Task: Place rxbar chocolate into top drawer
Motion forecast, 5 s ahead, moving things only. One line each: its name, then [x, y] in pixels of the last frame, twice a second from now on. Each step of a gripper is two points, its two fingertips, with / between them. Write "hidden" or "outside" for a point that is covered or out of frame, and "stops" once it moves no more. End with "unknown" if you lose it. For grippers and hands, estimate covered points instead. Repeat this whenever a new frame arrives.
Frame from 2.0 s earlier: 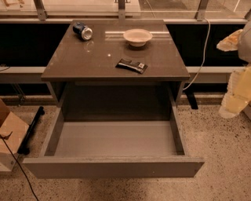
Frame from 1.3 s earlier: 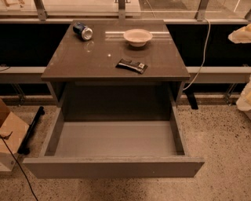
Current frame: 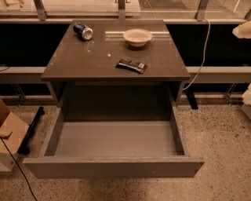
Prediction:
robot gripper: [244, 99]/[234, 32] [224, 97]/[223, 35] [203, 94]/[213, 39] [185, 92]/[203, 43] [174, 91]/[193, 48] [163, 90]/[182, 52] [150, 88]/[169, 51] [138, 85]/[156, 52] [132, 82]/[149, 53] [130, 80]/[143, 57] [128, 78]/[138, 60]

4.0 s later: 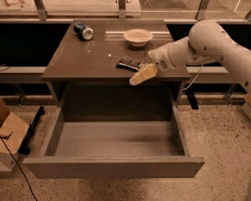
black rxbar chocolate bar: [132, 66] [130, 67] [129, 67] [127, 68] [125, 69] [124, 69] [124, 70] [124, 70] [129, 69] [134, 69] [133, 70]
robot gripper: [132, 82]/[149, 53] [130, 80]/[143, 57] [128, 78]/[138, 60] [126, 76]/[134, 62] [126, 76]/[132, 63] [126, 76]/[131, 64] [126, 76]/[131, 65] [126, 76]/[130, 65] [131, 74]/[135, 63] [136, 73]/[140, 62] [136, 75]/[140, 64]

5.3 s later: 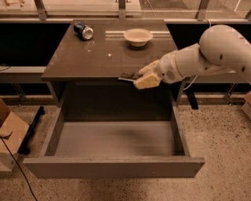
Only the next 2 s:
black rxbar chocolate bar: [135, 78] [137, 97] [139, 112] [143, 123] [147, 130]
robot gripper: [135, 85]/[139, 72] [138, 103]/[141, 90] [140, 117]/[144, 106] [145, 128]/[148, 117] [150, 136]/[153, 126]

